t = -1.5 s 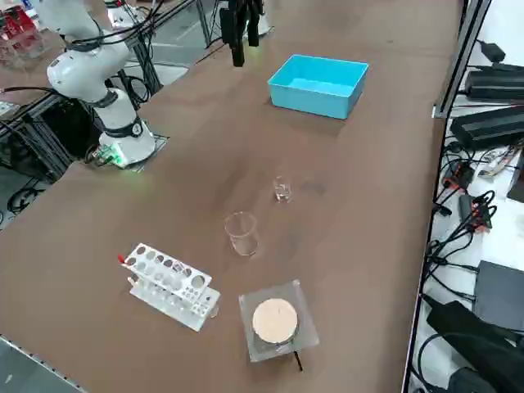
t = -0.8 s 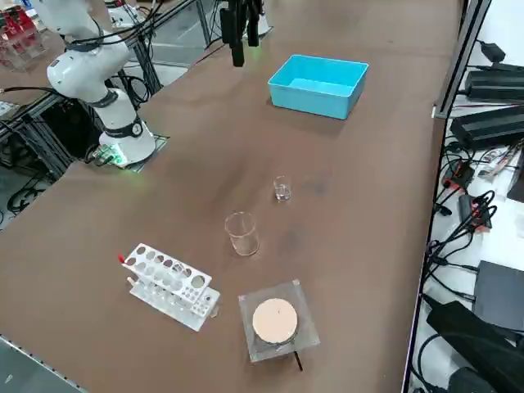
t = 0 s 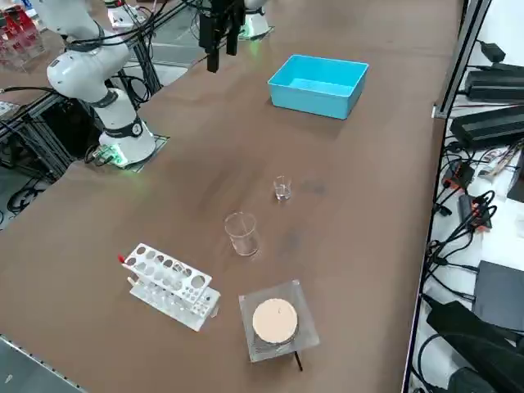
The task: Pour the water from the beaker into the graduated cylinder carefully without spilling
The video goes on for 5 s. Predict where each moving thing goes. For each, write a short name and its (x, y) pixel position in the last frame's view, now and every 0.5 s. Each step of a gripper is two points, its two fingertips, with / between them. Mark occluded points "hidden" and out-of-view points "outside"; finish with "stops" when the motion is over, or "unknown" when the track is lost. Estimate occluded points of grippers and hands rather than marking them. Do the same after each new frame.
gripper: (212, 71)/(231, 55) (200, 73)/(229, 65) (206, 83)/(238, 92) (233, 104)/(259, 122) (250, 123)/(276, 140) (265, 144)/(292, 156) (271, 162)/(298, 170) (272, 176)/(299, 184) (268, 185)/(296, 194) (270, 188)/(293, 195) (273, 190)/(290, 195)

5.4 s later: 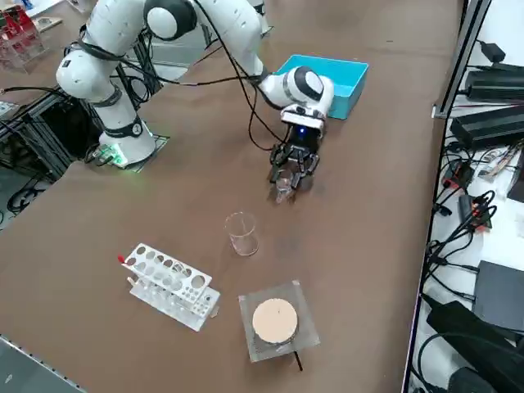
small glass beaker: (284, 183) (279, 165) (263, 166) (252, 174) (247, 183) (243, 192) (241, 197) (240, 199) stops
gripper: (274, 184)/(292, 189) (269, 167)/(288, 173) (251, 169)/(271, 177) (242, 177)/(261, 185) (237, 189)/(257, 198) (234, 193)/(253, 202) (232, 197)/(251, 205) stops

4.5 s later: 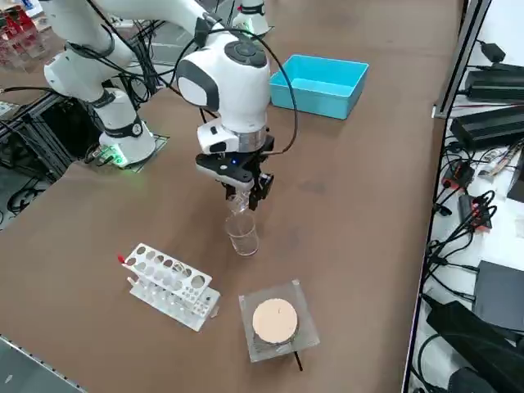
small glass beaker: (238, 202) (239, 203) (239, 203) (240, 203) (244, 201) (260, 179) (275, 158) (286, 152) (290, 161) (294, 170) (294, 174)
gripper: (232, 199)/(251, 208) (233, 201)/(252, 209) (233, 201)/(253, 209) (234, 200)/(254, 208) (235, 202)/(257, 208) (247, 187)/(269, 193) (263, 153)/(285, 159) (278, 155)/(298, 160) (286, 166)/(306, 168) (288, 174)/(306, 174) (286, 177)/(304, 178)

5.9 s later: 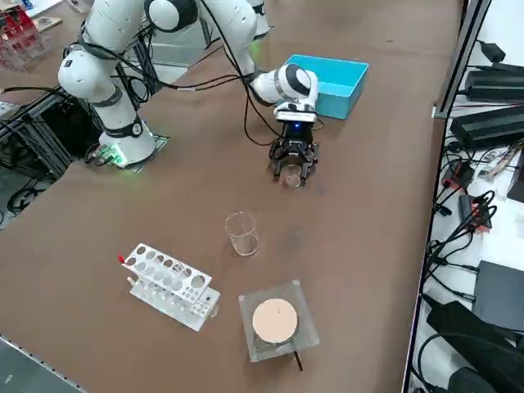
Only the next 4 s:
gripper: (276, 176)/(304, 179) (291, 144)/(318, 148) (298, 104)/(327, 108) (293, 92)/(320, 95) (274, 72)/(300, 71) (255, 58)/(278, 45) (238, 55)/(257, 37) stops

